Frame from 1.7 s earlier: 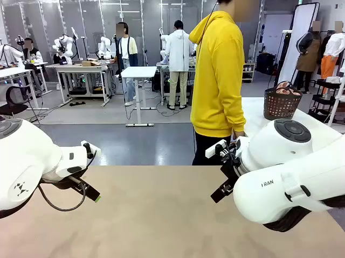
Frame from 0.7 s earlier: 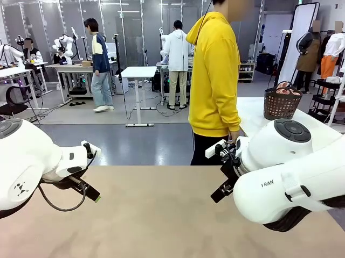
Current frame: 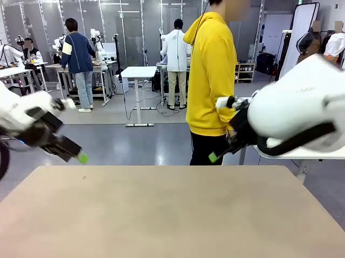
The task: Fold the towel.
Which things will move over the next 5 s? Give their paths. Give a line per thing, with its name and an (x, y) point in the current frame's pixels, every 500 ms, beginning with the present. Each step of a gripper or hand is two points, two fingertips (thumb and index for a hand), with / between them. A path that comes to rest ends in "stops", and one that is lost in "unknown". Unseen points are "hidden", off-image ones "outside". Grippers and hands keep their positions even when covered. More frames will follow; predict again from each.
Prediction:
black perforated basket: hidden hidden (282, 103) (282, 103) (282, 103) (282, 103) (282, 103) (283, 104) (280, 100) (267, 100) (242, 114)
pink towel: hidden hidden (283, 99) (283, 99) (283, 99) (283, 99) (283, 99) (283, 99) (281, 96) (267, 95) (242, 106)
hand on the left: (236, 137)/(233, 141) (235, 135)/(232, 139) (234, 133)/(230, 138) (234, 136)/(231, 141) (235, 140)/(231, 145) (231, 143)/(227, 148) (220, 145)/(217, 150) (212, 143)/(209, 147) (199, 140)/(197, 144) (171, 144)/(169, 148) (137, 147)/(135, 152)
hand on the right: outside outside outside outside outside outside outside (268, 91)/(265, 101) (263, 87)/(261, 98) (248, 84)/(246, 94) (229, 89)/(225, 97)
robot's left gripper: (85, 161)/(70, 159) (12, 127)/(19, 142) outside outside stops
robot's right gripper: (231, 153)/(212, 158) (268, 144)/(261, 131) (340, 164)/(341, 144) outside stops

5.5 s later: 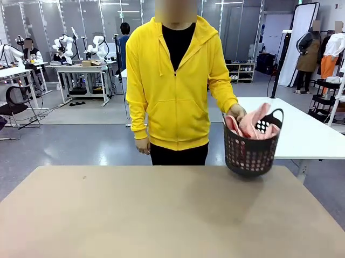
black perforated basket: (252, 146) (266, 162) stops
pink towel: (252, 135) (267, 152) (267, 155) (265, 159) (261, 135) (221, 109) (167, 148) (166, 188) (173, 181) (181, 173) (178, 174)
hand on the left: (149, 149)/(147, 154) (180, 142)/(180, 147) (243, 134)/(244, 141) (277, 154)/(276, 161) (265, 127)/(262, 137) (214, 92)/(211, 104) (156, 125)/(152, 133) (154, 173)/(148, 178) (173, 149)/(170, 154) (191, 125)/(191, 130) (191, 126)/(190, 134)
hand on the right: (240, 118)/(234, 120) (256, 131)/(250, 134) (260, 132)/(255, 135) (261, 131)/(256, 135) (263, 132)/(258, 135) (265, 133)/(259, 136) (261, 128)/(262, 131) (249, 114)/(268, 118) (233, 129)/(244, 134) (217, 145)/(219, 150) (211, 144)/(212, 154)

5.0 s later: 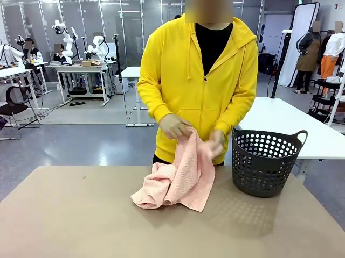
pink towel: (178, 174) (174, 165) (170, 158) (160, 161) (154, 169) (151, 169) (149, 153) (152, 160) (158, 161) (162, 161) (164, 162)
hand on the left: (191, 126)/(190, 134) (183, 129)/(183, 137) (149, 140)/(150, 148) (114, 130)/(118, 139) (102, 133)/(107, 142) (90, 143)/(95, 150) (75, 113)/(83, 121) (81, 123)/(85, 130) (88, 123)/(90, 131) (94, 123)/(95, 131) (96, 123)/(97, 130)
hand on the right: (211, 144)/(212, 154) (206, 102)/(201, 111) (212, 98)/(205, 107) (206, 121)/(204, 129) (203, 146)/(201, 153) (205, 149)/(201, 156) (213, 114)/(209, 121) (217, 123)/(214, 130) (226, 125)/(224, 132) (234, 125)/(232, 132) (238, 126)/(235, 133)
robot's right gripper: outside outside outside outside outside outside outside outside outside (332, 92)/(336, 99) (308, 87)/(311, 104)

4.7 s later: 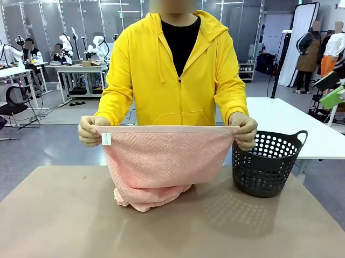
pink towel: (163, 162) (164, 162) (164, 161) (164, 157) (164, 155) (164, 153) (163, 153) stops
hand on the left: (95, 124)/(96, 131) (96, 123)/(98, 130) (95, 121)/(97, 129) (96, 112)/(96, 120) (96, 111)/(97, 119) (94, 109)/(94, 118) (92, 109)/(92, 118) (90, 107)/(91, 115) (90, 106)/(91, 114) (92, 105)/(93, 114) (93, 105)/(94, 113)
hand on the right: (236, 125)/(233, 132) (239, 126)/(237, 134) (238, 125)/(236, 132) (238, 123)/(236, 129) (238, 118)/(236, 125) (239, 113)/(237, 121) (239, 113)/(237, 120) (238, 111)/(237, 118) (238, 110)/(236, 117) (237, 108)/(235, 115) (236, 108)/(234, 114)
robot's left gripper: outside outside outside (25, 104)/(35, 80) (79, 97)/(87, 74) (100, 101)/(107, 80) (109, 118)/(115, 99) (112, 130)/(117, 113) (115, 133)/(117, 126) (115, 133)/(116, 129) (115, 132)/(115, 131)
robot's right gripper: (319, 90)/(324, 104) (306, 87)/(310, 104) (307, 87)/(311, 104) (257, 83)/(263, 102) (234, 85)/(240, 107) (221, 88)/(225, 109) (215, 103)/(219, 123) (209, 118)/(212, 136) (206, 126)/(209, 139) (207, 132)/(208, 135) (207, 133)/(207, 133)

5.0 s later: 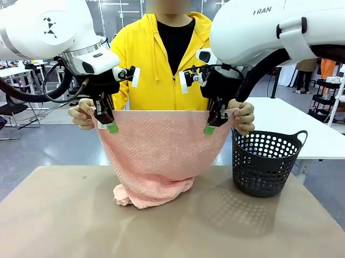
pink towel: (161, 152) (161, 153) (161, 153) (165, 154) (167, 151) (168, 149) (168, 150) (168, 150) (169, 150) (168, 151) (165, 145)
hand on the left: (93, 105)/(94, 113) (96, 140)/(94, 148) (139, 157)/(137, 166) (179, 132)/(181, 140) (194, 119)/(196, 126) (198, 112)/(200, 120) (196, 112)/(199, 119) (184, 117)/(187, 124) (165, 127)/(167, 135) (139, 134)/(141, 143) (116, 94)/(119, 102)
hand on the right: (236, 108)/(234, 114) (218, 131)/(215, 139) (210, 147)/(205, 155) (217, 127)/(210, 134) (216, 115)/(210, 123) (213, 109)/(208, 117) (211, 106)/(206, 114) (206, 101)/(201, 109) (200, 95)/(196, 102) (202, 94)/(197, 101) (212, 80)/(209, 87)

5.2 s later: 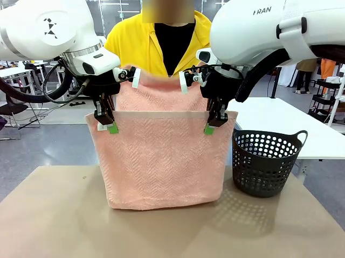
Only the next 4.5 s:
pink towel: (163, 141) (164, 140) (164, 152) (164, 154) (164, 155) (164, 155) (164, 155) (164, 154) (164, 152) (164, 151)
hand on the left: (114, 68)/(119, 75) (97, 96)/(100, 103) (92, 105)/(89, 112) (93, 107)/(87, 115) (93, 108)/(95, 116) (94, 108)/(95, 116) (94, 107)/(95, 115) (94, 105)/(96, 113) (93, 102)/(97, 111) (93, 101)/(99, 111)
hand on the right: (211, 64)/(207, 71) (231, 97)/(227, 104) (232, 103)/(234, 111) (230, 107)/(235, 116) (231, 109)/(227, 115) (230, 109)/(226, 115) (231, 108)/(227, 115) (233, 107)/(228, 115) (233, 104)/(227, 113) (231, 102)/(224, 110)
robot's left gripper: (115, 132)/(115, 132) (115, 132)/(115, 132) (115, 132)/(115, 132) (115, 132)/(115, 132) (115, 132)/(116, 132) (115, 132)/(115, 132) (115, 134)/(116, 129) (111, 132)/(115, 118) (109, 118)/(113, 98) (107, 105)/(111, 84)
robot's right gripper: (207, 133)/(207, 134) (207, 133)/(207, 134) (207, 133)/(207, 134) (207, 133)/(207, 134) (207, 133)/(207, 134) (207, 133)/(207, 134) (206, 130)/(208, 137) (207, 120)/(210, 136) (211, 97)/(214, 118) (215, 87)/(218, 108)

